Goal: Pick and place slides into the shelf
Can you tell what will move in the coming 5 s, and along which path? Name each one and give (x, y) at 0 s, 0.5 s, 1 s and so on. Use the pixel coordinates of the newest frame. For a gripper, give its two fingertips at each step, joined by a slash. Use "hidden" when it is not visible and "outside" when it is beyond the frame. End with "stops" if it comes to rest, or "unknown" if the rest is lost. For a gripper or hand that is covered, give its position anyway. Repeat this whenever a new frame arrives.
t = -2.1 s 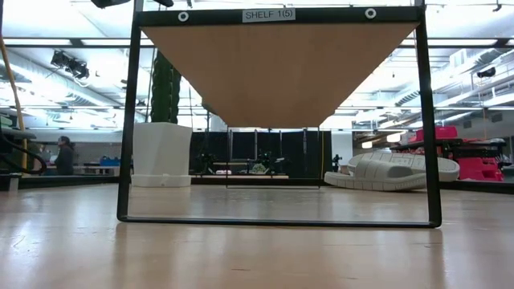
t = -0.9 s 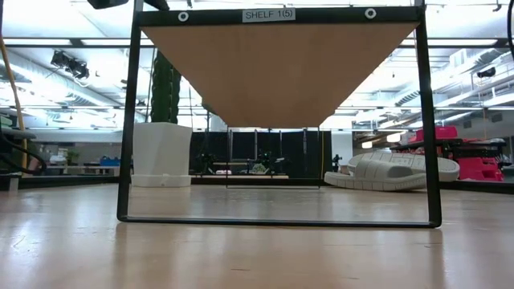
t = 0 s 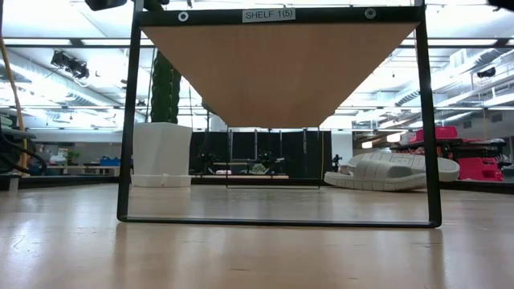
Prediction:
green slide sandal: hidden hidden (352, 2) (324, 12) (296, 22) hidden hidden hidden hidden (257, 83) (258, 83)
robot's right gripper: outside outside (387, 9)/(385, 15) (346, 43)/(346, 47) (315, 50)/(315, 53) (318, 67)/(318, 69) (311, 60)/(310, 63) (302, 73)/(302, 76) (300, 83)/(300, 86) stops

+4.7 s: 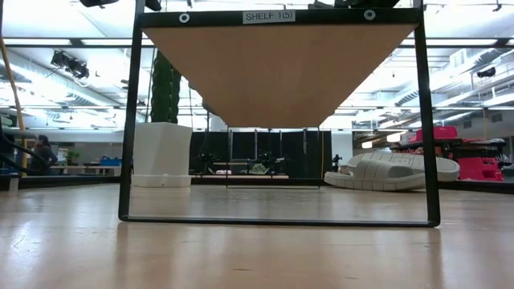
robot's left gripper: (168, 16)/(173, 7) (168, 16)/(172, 7) (168, 16)/(173, 6) (169, 15)/(174, 5) (169, 15)/(174, 5) (168, 15)/(174, 5) (169, 15)/(173, 5) (194, 6)/outside (207, 9)/outside (216, 12)/(221, 3) (217, 12)/(221, 3)
robot's right gripper: (300, 86)/(300, 88) (300, 88)/(301, 91) (302, 88)/(303, 93) (302, 87)/(303, 95) (304, 78)/(304, 89) (306, 74)/(307, 83) (340, 78)/(343, 83) (366, 74)/(370, 79) (402, 82)/(407, 88) (435, 124)/(447, 128) (431, 148)/(446, 153)

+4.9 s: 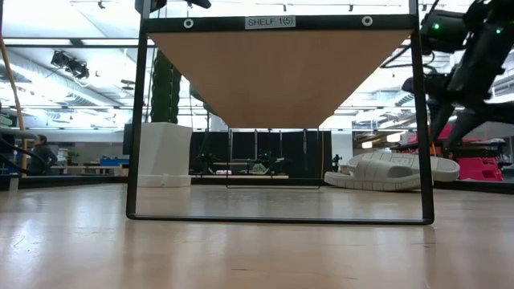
beige slide sandal: (377, 177) (377, 177) (377, 177) (377, 177) (377, 177) (370, 173) (363, 169) (359, 157) (351, 128) (341, 98) hidden
robot's left gripper: (217, 12)/(221, 3) (217, 12)/(221, 3) (217, 11)/(221, 3) (217, 11)/(221, 3) (216, 10)/(220, 1) (216, 9)/(219, 1) (216, 7)/outside (215, 7)/outside (216, 7)/outside (215, 6)/outside (209, 3)/outside
robot's right gripper: (430, 142)/(445, 146) (429, 164)/(445, 170) (416, 158)/(440, 170) (418, 167)/(444, 179) (411, 176)/(435, 189) (412, 178)/(420, 183) (396, 159)/(399, 162) (396, 141)/(398, 144) (395, 113)/(396, 116) (372, 82)/(373, 85) (339, 25)/(340, 28)

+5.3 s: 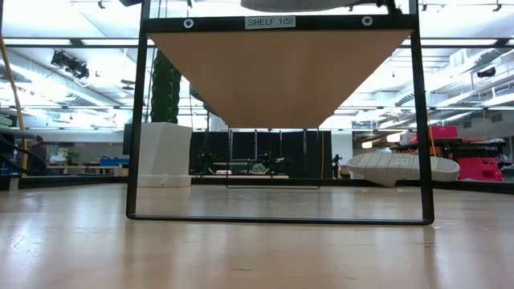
beige slide sandal: (299, 0) (288, 0) (277, 5) (269, 8) (271, 16) (294, 26) (298, 30) (292, 39) (288, 46) (288, 50) (288, 52)
robot's left gripper: outside outside (191, 4)/outside (187, 9)/(188, 3) (182, 9)/(182, 2) (182, 9)/(182, 3) (182, 9)/(182, 3) (182, 9)/(182, 3) (184, 7)/(184, 1) stops
robot's right gripper: (343, 1)/(343, 4) outside outside outside (363, 1)/(366, 5) (369, 12)/(373, 16) (374, 20)/(378, 24) (367, 33)/(370, 37) (364, 49)/(367, 53) (360, 55)/(363, 59) (361, 59)/(364, 63)

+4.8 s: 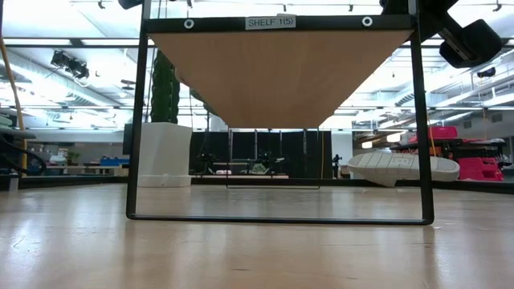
robot's left gripper: (185, 5)/outside (185, 5)/outside (185, 5)/outside (189, 1)/outside outside outside (190, 0)/outside (190, 0)/outside (190, 0)/outside (191, 1)/outside outside
robot's right gripper: (361, 58)/(364, 62) (360, 62)/(364, 66) (358, 61)/(365, 68) (357, 59)/(370, 72) (353, 60)/(370, 76) (350, 62)/(369, 80) (350, 63)/(375, 84) (354, 66)/(382, 89) (386, 59)/(414, 79) (407, 63)/(432, 77) (407, 71)/(429, 80)

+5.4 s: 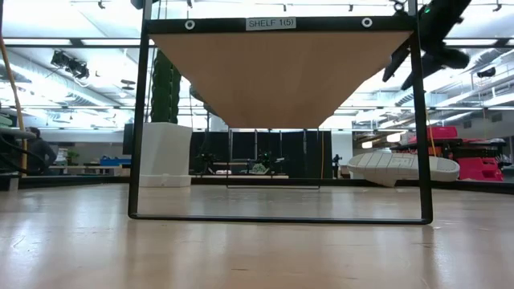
beige slide sandal: (402, 169) (402, 169) (402, 169) (402, 169) (402, 168) (400, 168) (400, 171) (399, 172) (398, 172) (395, 170) (390, 167)
robot's right gripper: (384, 82)/(402, 89) (371, 123)/(387, 123) (369, 129)/(384, 131) (355, 130)/(367, 127) (381, 145)/(394, 140) (382, 153)/(394, 149) (382, 164)/(394, 161) (376, 167)/(387, 167) (371, 168)/(379, 167) (372, 167)/(375, 166) (366, 151)/(367, 151)

